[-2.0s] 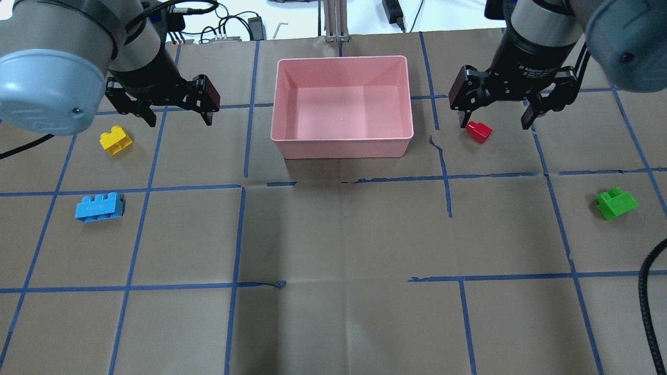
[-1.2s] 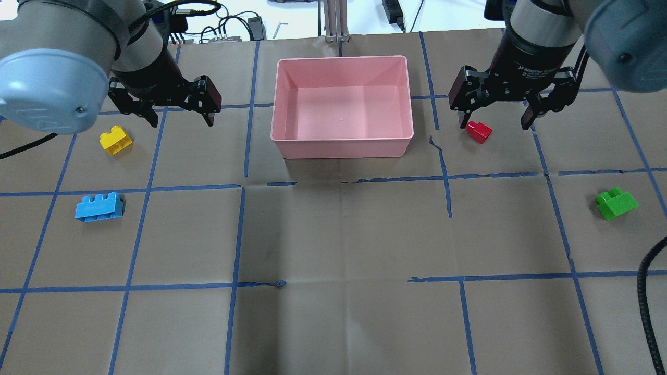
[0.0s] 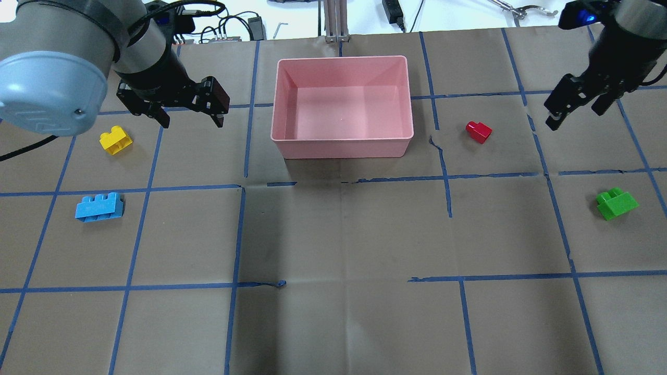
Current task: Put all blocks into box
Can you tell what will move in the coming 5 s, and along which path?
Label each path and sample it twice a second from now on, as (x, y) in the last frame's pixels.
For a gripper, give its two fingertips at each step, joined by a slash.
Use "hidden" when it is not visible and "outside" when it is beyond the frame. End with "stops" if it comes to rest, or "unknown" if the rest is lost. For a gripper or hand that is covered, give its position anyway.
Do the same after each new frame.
green block: (616, 203) (616, 203) (616, 203) (616, 203) (616, 203) (616, 203) (616, 203) (618, 201) (620, 199) (628, 157) (626, 121)
robot's left gripper: (172, 126)/(221, 126) (140, 120)/(188, 124) (70, 125)/(111, 137) (40, 141)/(62, 167) (47, 149)/(50, 182) (59, 170)/(60, 204) (72, 181)/(74, 213) (88, 183)/(89, 214) (97, 190)/(97, 222) (101, 194)/(100, 225) (102, 198)/(100, 221)
robot's right gripper: (551, 126)/(594, 112) (628, 130)/(663, 111) (645, 147)/outside (622, 174)/(652, 162) (598, 198)/(627, 184) (596, 205)/(625, 190) (600, 208)/(629, 194) (599, 211)/(623, 200) (605, 204)/(628, 194) (617, 161)/(643, 153) (601, 114)/(633, 110)

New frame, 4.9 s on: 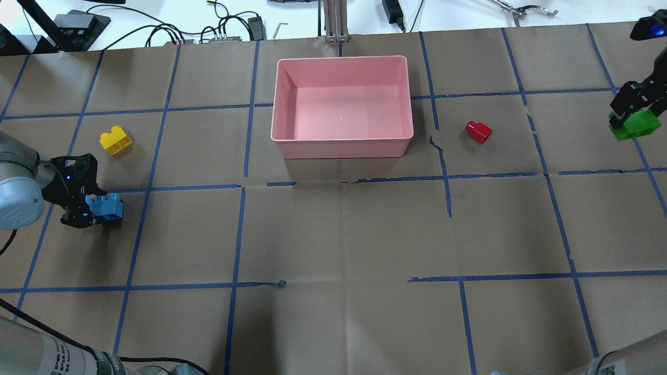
blue block: (99, 207) (109, 189) (120, 170) (183, 141) (246, 112) (310, 82) (331, 101) (337, 107) stops
green block: (635, 124) (601, 111) (567, 97) (567, 97) (566, 98) (566, 98) (566, 98) (566, 98) (559, 90) (479, 70) (444, 84)
robot's left gripper: (103, 196)/(100, 223) (93, 193)/(90, 214) (123, 157)/(120, 180) (175, 102)/(175, 126) (246, 67)/(248, 91) (311, 71)/(313, 94) (332, 90)/(339, 112) (330, 88)/(346, 116) (264, 81)/(283, 105) (181, 82)/(206, 99) (117, 95)/(140, 109)
robot's right gripper: (611, 125)/(641, 120) (558, 97)/(592, 95) (545, 96)/(579, 96) (544, 97)/(579, 97) (544, 97)/(579, 97) (544, 98)/(578, 97) (543, 98)/(578, 97) (544, 97)/(578, 97) (536, 90)/(571, 90) (462, 69)/(496, 70) (373, 68)/(403, 70)

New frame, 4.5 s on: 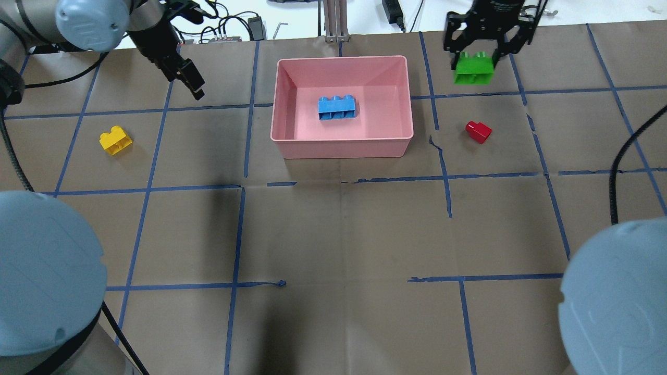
green block: (473, 69) (441, 85) (410, 102) (378, 118) stops
yellow block: (116, 140) (116, 140) (116, 140) (116, 140) (116, 140) (116, 140) (113, 139) (110, 139) (142, 110) (207, 90) (271, 87)
robot's left gripper: (175, 82)/(200, 99) (114, 96)/(137, 111) (106, 105)/(122, 125) (106, 114)/(121, 136) (104, 125)/(119, 146) (106, 128)/(120, 149) (109, 132)/(122, 150) (107, 134)/(113, 149) (127, 104)/(135, 122) (206, 81)/(219, 99) (274, 81)/(289, 98)
robot's right gripper: (454, 68)/(488, 70) (370, 69)/(399, 72) (351, 88)/(378, 90) (347, 84)/(383, 87) (363, 66)/(403, 70) (435, 51)/(477, 53) (482, 81)/(519, 75) (481, 106)/(508, 91) (469, 120)/(492, 101) (459, 134)/(480, 116) (460, 142)/(477, 128)

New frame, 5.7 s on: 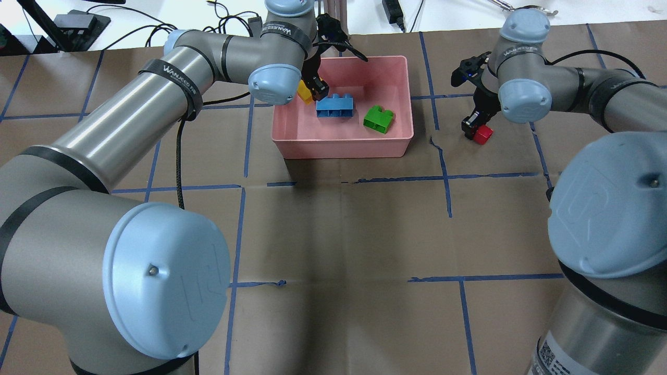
red block: (480, 133) (487, 102) (493, 71) (444, 61) (377, 82) (364, 102) (363, 97) stops
robot's left gripper: (304, 84)/(318, 101) (304, 78)/(325, 104) (252, 65)/(278, 90) (194, 83)/(234, 96) (164, 127)/(214, 128) (156, 142)/(209, 139) (161, 136)/(213, 134) (163, 130)/(215, 128) (162, 126)/(214, 125) (160, 125)/(213, 125) (161, 134)/(213, 134)
robot's right gripper: (468, 137)/(477, 130) (474, 114)/(484, 107) (483, 74)/(495, 69) (430, 63)/(444, 60) (366, 84)/(380, 83) (351, 98)/(381, 97) (356, 88)/(392, 86) (402, 65)/(446, 67) (442, 94)/(493, 99) (456, 120)/(513, 128) (448, 113)/(505, 121)

